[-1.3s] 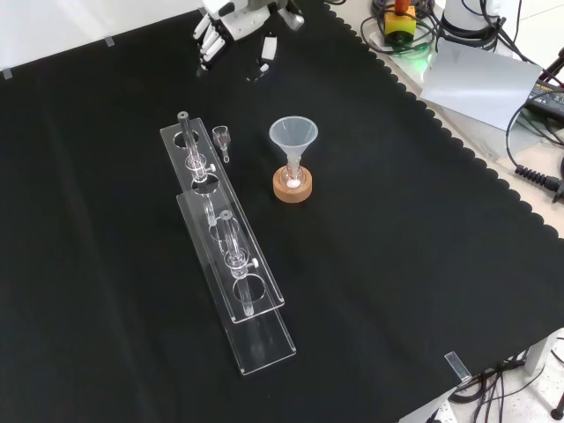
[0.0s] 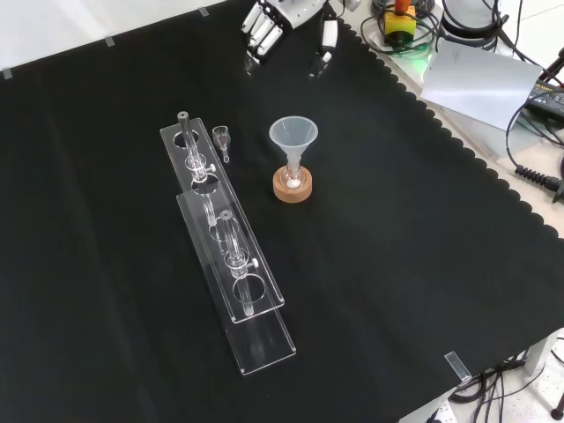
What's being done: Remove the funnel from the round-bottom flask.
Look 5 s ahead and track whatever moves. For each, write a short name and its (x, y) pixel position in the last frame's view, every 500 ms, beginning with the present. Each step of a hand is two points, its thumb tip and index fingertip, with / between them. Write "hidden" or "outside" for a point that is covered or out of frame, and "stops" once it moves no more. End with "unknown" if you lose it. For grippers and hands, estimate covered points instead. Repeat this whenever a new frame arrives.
translucent plastic funnel: (293, 140) (293, 140) (293, 140) (293, 140) (293, 140) (293, 140) (293, 140) (293, 140) (294, 140) (295, 138) (292, 126)
white five-fingered robot hand: (313, 75)/(249, 71) (328, 92)/(258, 94) (332, 107)/(262, 114) (330, 116)/(261, 125) (330, 127)/(260, 137) (330, 129)/(260, 138) (330, 135)/(260, 146) (329, 141)/(261, 155) (324, 145)/(264, 159) (319, 143)/(265, 157) (316, 133)/(263, 143)

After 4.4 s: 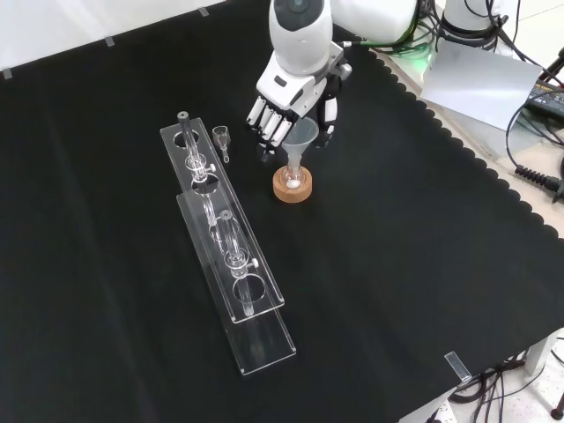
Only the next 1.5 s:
translucent plastic funnel: (295, 140) (292, 128) (290, 117) (287, 108)
white five-fingered robot hand: (320, 145)/(265, 160) (317, 135)/(263, 146) (314, 125)/(261, 132) (311, 117)/(259, 122)

